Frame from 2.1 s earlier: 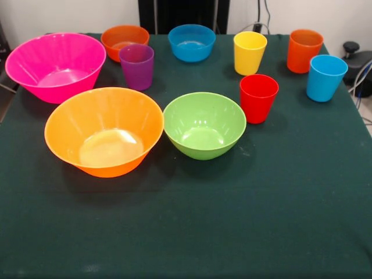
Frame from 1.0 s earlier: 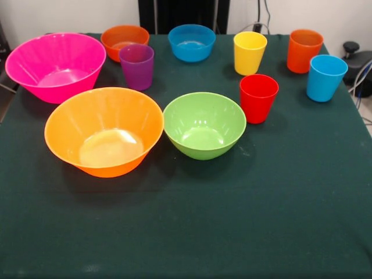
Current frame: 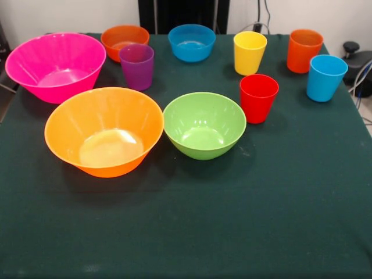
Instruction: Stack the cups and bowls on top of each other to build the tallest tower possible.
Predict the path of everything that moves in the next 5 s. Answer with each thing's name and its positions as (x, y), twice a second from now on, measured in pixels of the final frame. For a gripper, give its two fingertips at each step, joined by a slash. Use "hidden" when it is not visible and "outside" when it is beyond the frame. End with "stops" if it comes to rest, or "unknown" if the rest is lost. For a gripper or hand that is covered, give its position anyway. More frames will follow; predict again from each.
red robot gripper with black fingers: outside outside (201, 6)/(225, 6) (199, 15)/(223, 15) (198, 22)/(221, 22) (197, 26)/(219, 26) (194, 27)/(216, 27) (192, 30)/(214, 30) (190, 33)/(212, 33) (194, 35)/(216, 35) (199, 30)/(222, 31)

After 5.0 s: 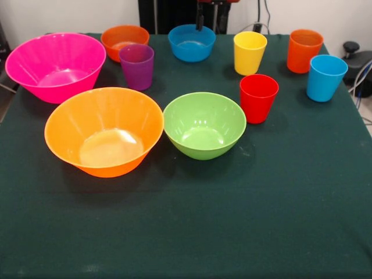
red robot gripper with black fingers: (199, 30)/(222, 31) (195, 31)/(219, 31) (195, 34)/(217, 34) (199, 37)/(222, 37) (200, 39)/(223, 40) (199, 42)/(222, 42) (198, 43)/(221, 43) (198, 43)/(220, 44) (201, 43)/(216, 44) (206, 43)/(212, 44) (206, 44)/(212, 44)

